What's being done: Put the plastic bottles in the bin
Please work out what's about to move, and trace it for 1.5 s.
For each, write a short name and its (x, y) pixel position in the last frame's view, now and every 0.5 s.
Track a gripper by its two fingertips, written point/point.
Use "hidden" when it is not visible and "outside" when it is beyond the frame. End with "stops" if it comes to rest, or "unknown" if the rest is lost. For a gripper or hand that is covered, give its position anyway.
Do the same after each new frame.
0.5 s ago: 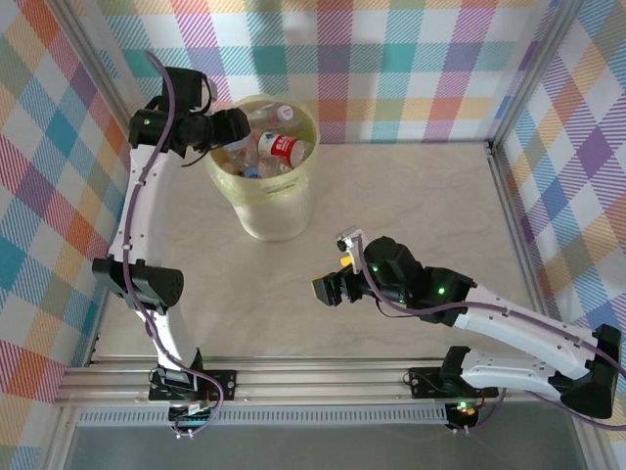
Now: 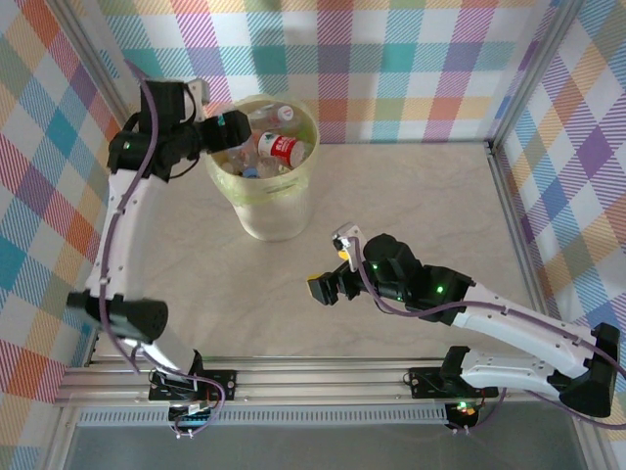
robot's left gripper: (214, 135)/(245, 126) (200, 201)/(235, 200) (200, 251)/(234, 245) (202, 240)/(236, 239)
robot's right gripper: (310, 278)/(338, 254) (326, 264)/(359, 243) (381, 253)/(417, 247) (423, 235)/(459, 240)

